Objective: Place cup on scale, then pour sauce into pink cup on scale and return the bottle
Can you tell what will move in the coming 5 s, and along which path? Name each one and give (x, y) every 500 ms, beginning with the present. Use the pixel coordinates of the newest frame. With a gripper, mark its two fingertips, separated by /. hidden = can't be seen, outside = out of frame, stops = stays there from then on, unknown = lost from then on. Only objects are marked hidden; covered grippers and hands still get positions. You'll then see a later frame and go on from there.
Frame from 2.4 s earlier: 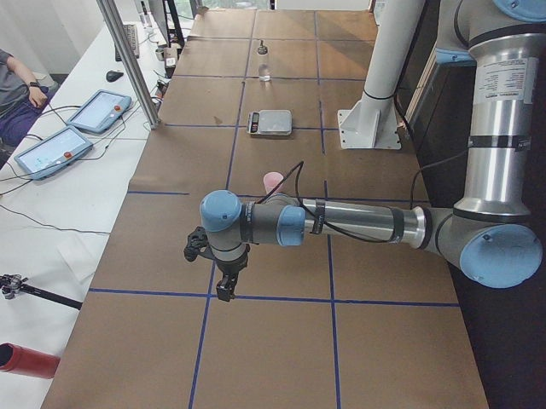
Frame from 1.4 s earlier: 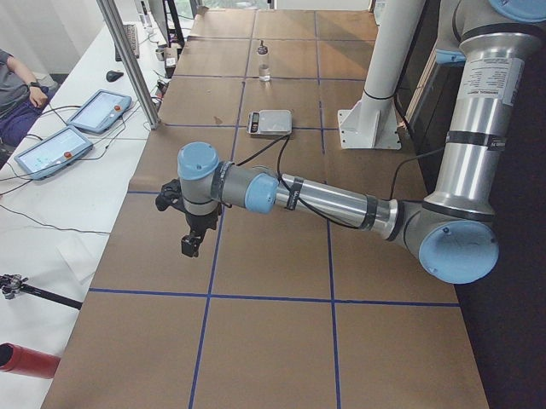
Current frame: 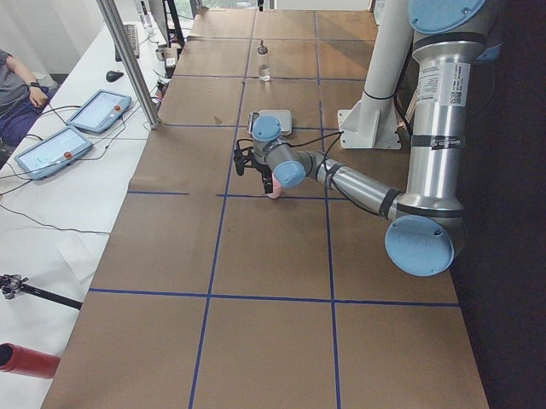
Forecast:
pink cup: (273, 185) (273, 185) (273, 185) (272, 183) (262, 166) (253, 150) (261, 126) (270, 106) (272, 108) stops
robot's left gripper: (268, 191)/(265, 170) (275, 194)/(272, 174) (278, 196)/(275, 179) (276, 191)/(275, 187) (270, 179)/(269, 179) (254, 134)/(254, 133) (272, 110)/(272, 110) (276, 110)/(276, 110) (280, 114)/(279, 113) (282, 111)/(275, 101) (267, 101)/(260, 85)

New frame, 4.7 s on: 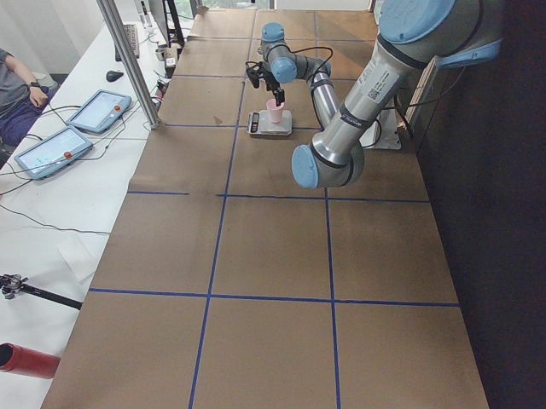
robot's left gripper: (278, 106)/(270, 92) (259, 104)/(252, 88) (245, 115)/(241, 98) (224, 141)/(225, 123) (213, 182)/(222, 164) (201, 215)/(213, 196) (199, 224)/(212, 205) stops
robot's right gripper: (253, 5)/(254, 0) (269, 11)/(271, 6) (281, 33)/(285, 27) (280, 46)/(283, 38) (274, 60)/(276, 51) (270, 69)/(272, 59) (267, 74)/(268, 63) (260, 76)/(263, 64) (255, 73)/(257, 65) (252, 70)/(252, 61) (245, 69)/(243, 59)

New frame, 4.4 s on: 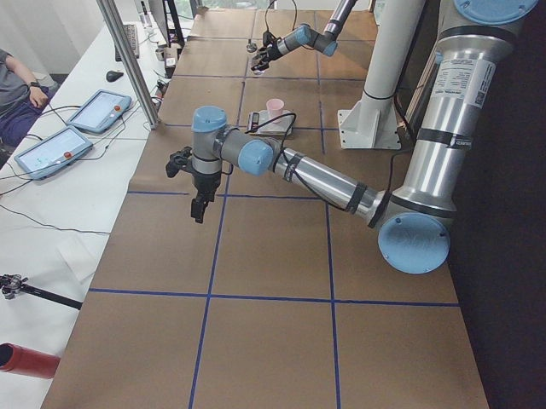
clear glass sauce bottle: (256, 60) (255, 59) (255, 58) (255, 59) (261, 63) (267, 67) stops
robot's right gripper: (252, 70)/(253, 62) (246, 69)/(244, 59) (243, 66)/(239, 53) (250, 65)/(246, 53) (259, 70)/(256, 57) (261, 66)/(259, 56) (261, 63)/(259, 54) (261, 62)/(259, 54) (262, 71)/(260, 60) (264, 79)/(261, 65) (261, 77)/(258, 65)

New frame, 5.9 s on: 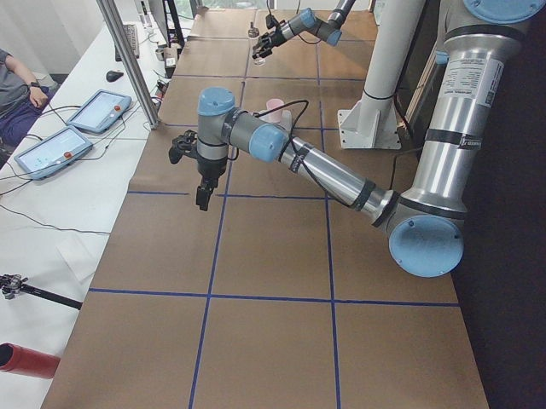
clear glass sauce bottle: (257, 47) (259, 54) (260, 58) (261, 60) stops
robot's right gripper: (253, 58)/(253, 51) (253, 63)/(254, 57) (257, 70)/(257, 63) (257, 71)/(258, 64) (258, 71)/(258, 62) (261, 73)/(261, 63) (271, 68)/(270, 59) (288, 64)/(286, 55) (301, 53)/(299, 45) (294, 35)/(291, 28) (279, 14)/(275, 8)

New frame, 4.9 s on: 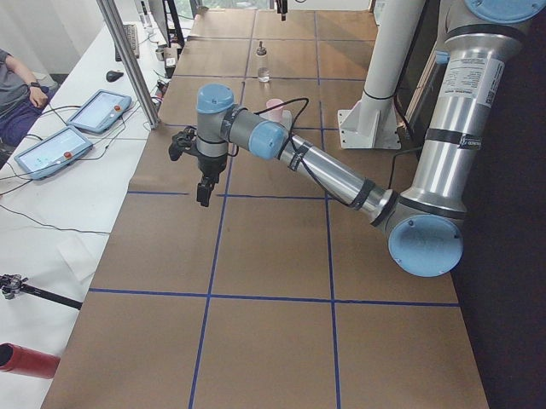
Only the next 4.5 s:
robot's left gripper: (205, 206)/(215, 184) (206, 243)/(220, 219) (224, 303)/(238, 274) (221, 312)/(235, 282) (230, 310)/(240, 281) (233, 309)/(242, 279) (233, 308)/(239, 278) (233, 308)/(239, 278) (232, 307)/(238, 277) (233, 302)/(240, 272)
robot's right gripper: (282, 20)/(278, 13) (277, 7)/(273, 1) (277, 5)/outside (274, 5)/outside (275, 7)/(274, 0) (271, 10)/(270, 4) stops

